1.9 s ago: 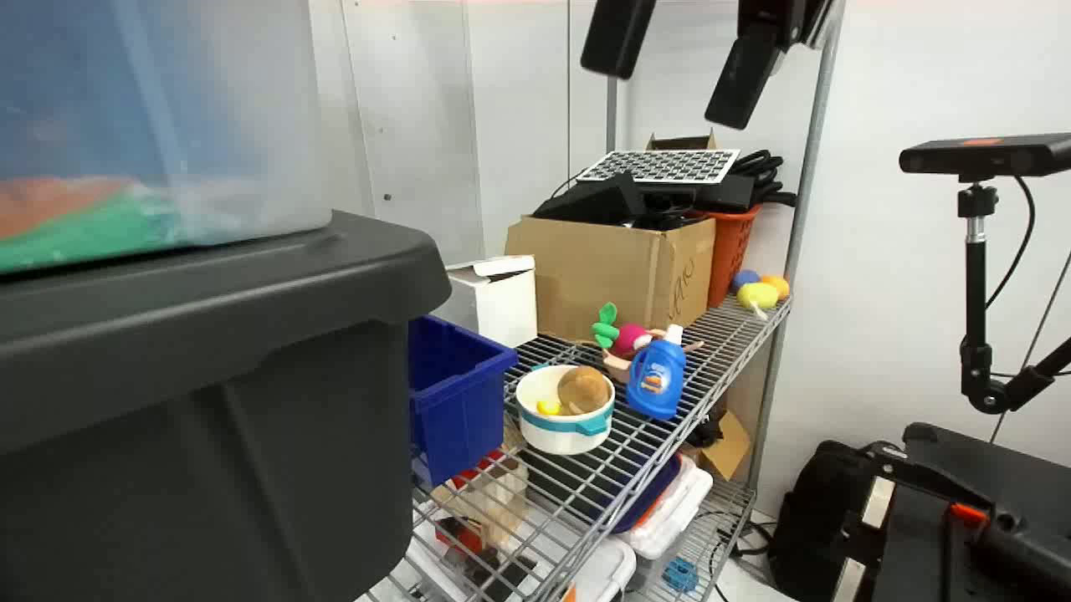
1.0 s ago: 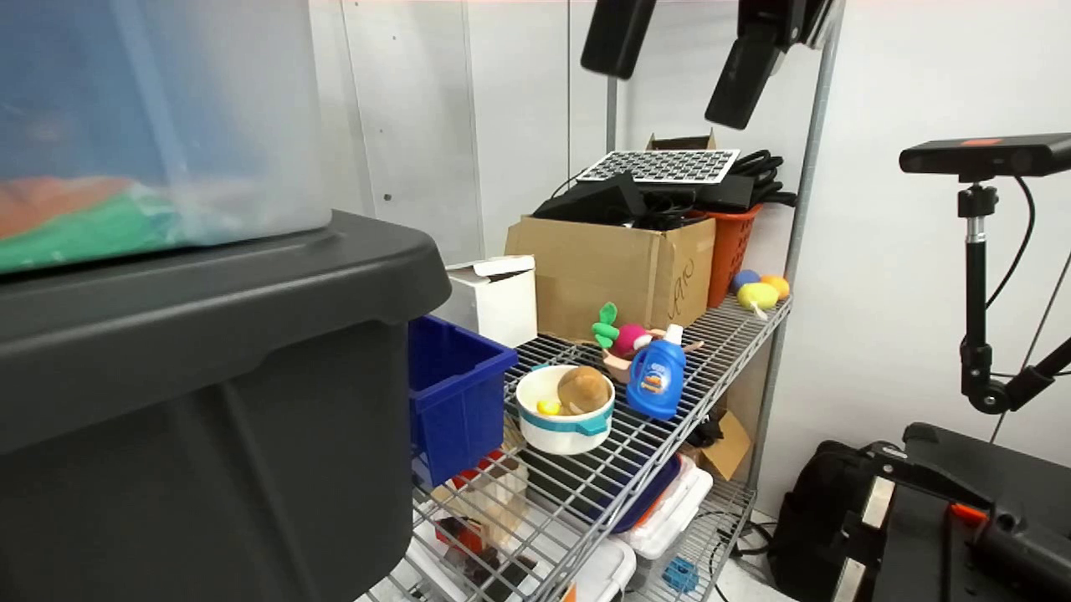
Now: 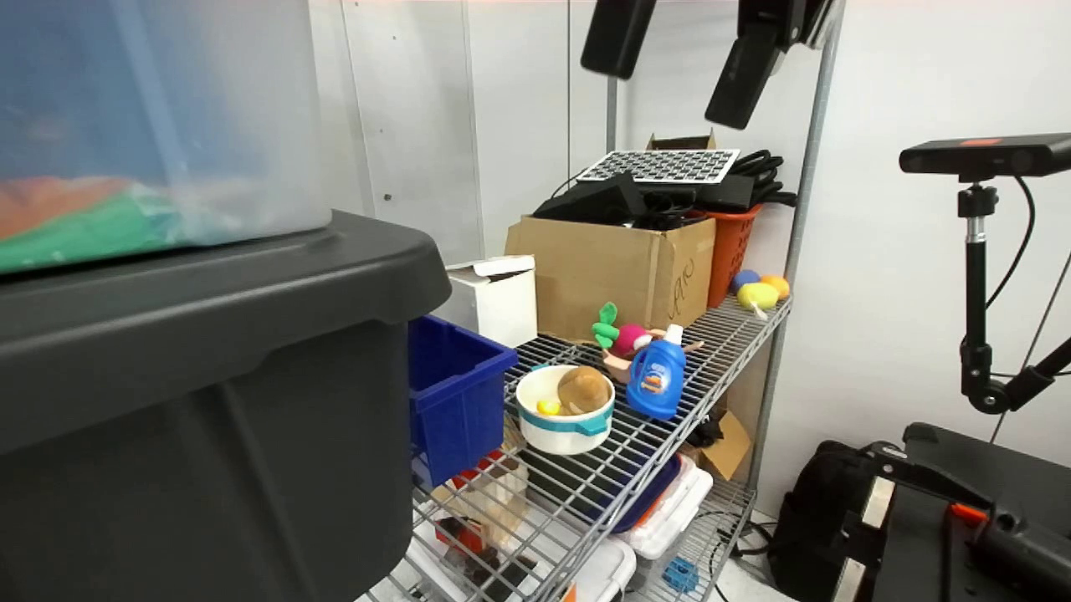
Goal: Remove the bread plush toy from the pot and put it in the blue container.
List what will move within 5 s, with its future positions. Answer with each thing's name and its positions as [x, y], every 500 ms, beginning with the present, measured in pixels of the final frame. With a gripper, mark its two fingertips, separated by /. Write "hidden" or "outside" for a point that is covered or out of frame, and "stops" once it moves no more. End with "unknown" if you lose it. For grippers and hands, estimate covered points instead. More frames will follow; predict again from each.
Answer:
gripper: [719, 123]/[608, 75] [719, 123]/[608, 75] [719, 123]/[608, 75] [719, 123]/[608, 75] [719, 123]/[608, 75] [719, 123]/[608, 75] [719, 123]/[608, 75] [719, 123]/[608, 75] [719, 123]/[608, 75] [719, 123]/[608, 75] [721, 134]/[623, 108]

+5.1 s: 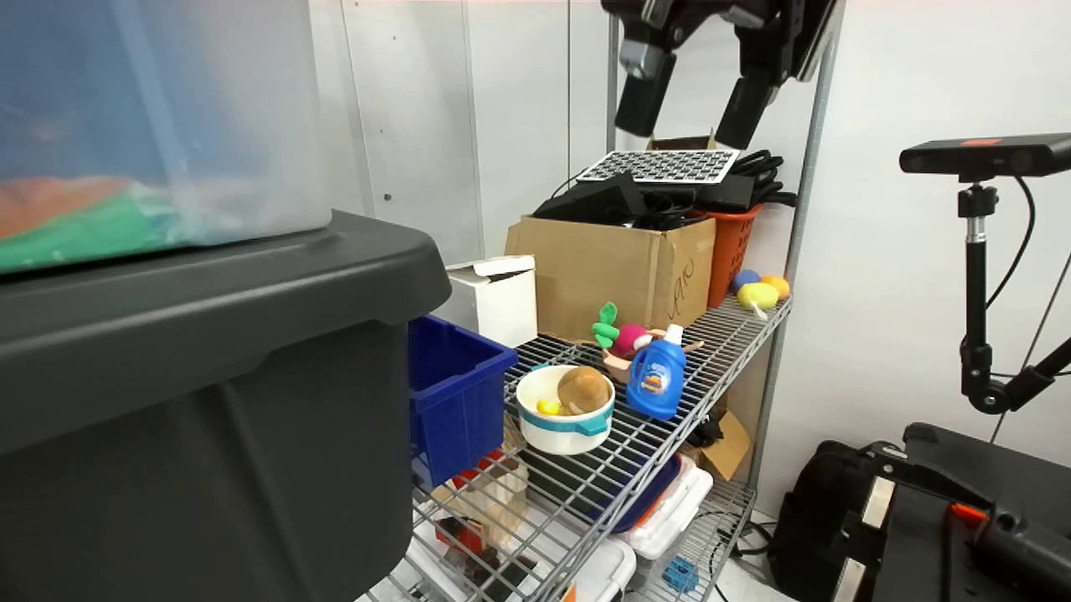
gripper: [726, 147]/[636, 135] [745, 175]/[660, 179] [774, 215]/[686, 227] [777, 230]/[719, 232] [793, 210]/[753, 221] [820, 216]/[794, 240] [911, 235]/[930, 258] [967, 220]/[998, 238] [977, 217]/[1010, 234] stops

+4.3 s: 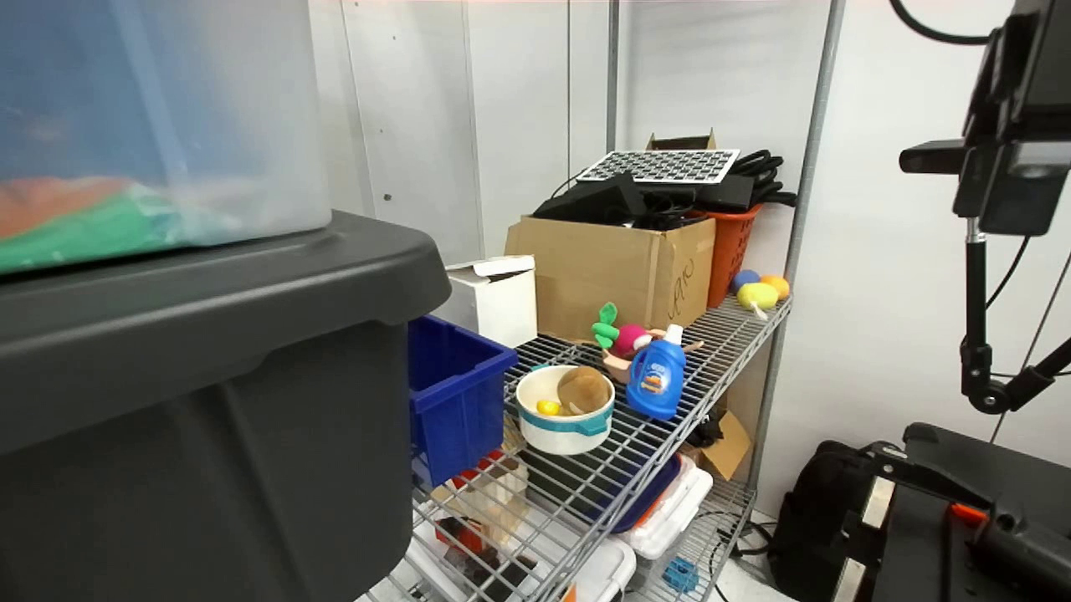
gripper: [977, 217]/[1010, 234] [977, 217]/[1010, 234] [977, 217]/[1011, 234] [962, 220]/[988, 238] [844, 218]/[834, 233] [747, 237]/[723, 255] [692, 277]/[665, 300] [660, 321]/[631, 351] [633, 343]/[603, 374] [609, 353]/[578, 386] [594, 356]/[564, 390]

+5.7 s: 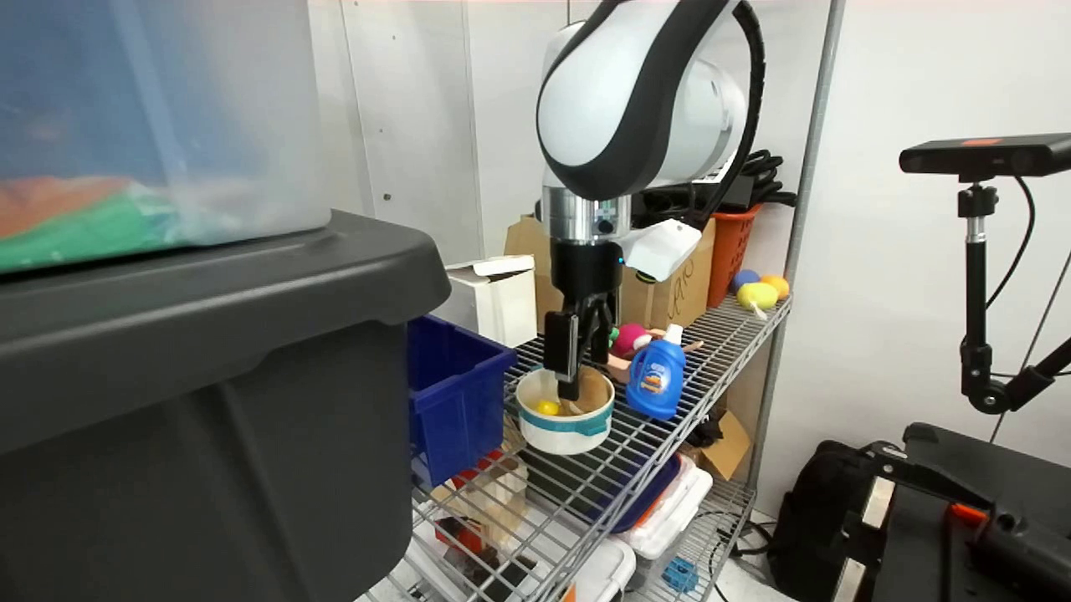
brown bread plush toy: [582, 395] [581, 394] [581, 392] [575, 362] [565, 317] [545, 288] [509, 294] [475, 302] [446, 299] [417, 349] [406, 380]
gripper: [598, 363]/[569, 396] [600, 378]/[584, 397] [591, 385]/[588, 389] [589, 363]/[587, 365] [579, 299]/[577, 301] [563, 274]/[560, 276] [520, 279]/[517, 281] [493, 293]/[489, 295] [460, 288]/[456, 290] [462, 268]/[435, 280] [472, 226]/[423, 242]

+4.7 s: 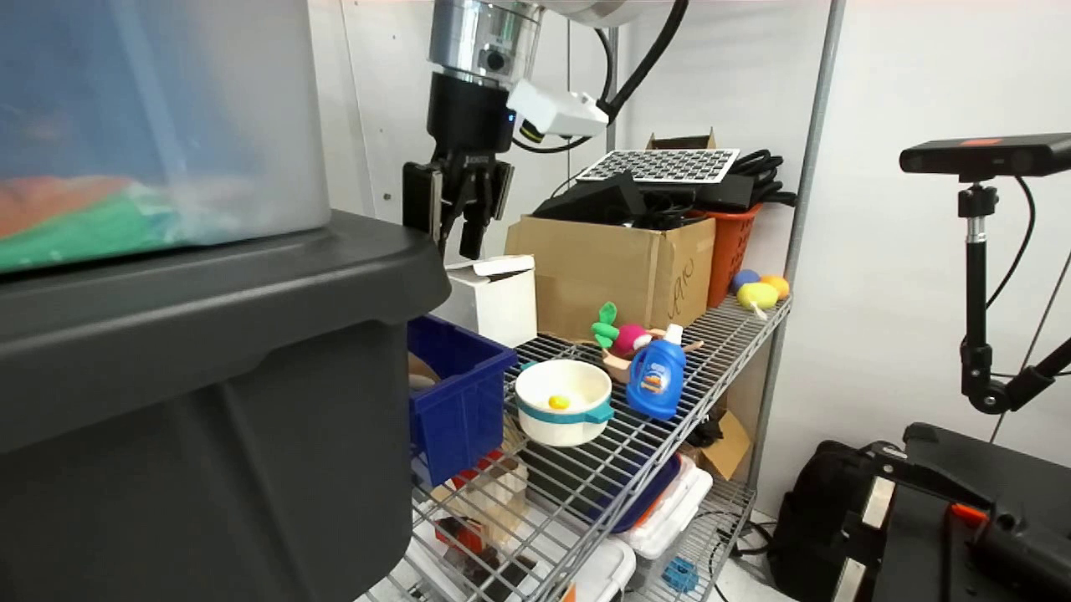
gripper: [467, 257]/[431, 272] [481, 215]/[433, 230] [547, 231]/[509, 248] [608, 250]/[576, 268] [646, 256]/[619, 276] [691, 266]/[666, 285] [708, 270]/[684, 289] [701, 277]/[677, 297] [700, 277]/[677, 295] [700, 284]/[679, 303] [693, 297]/[674, 315]

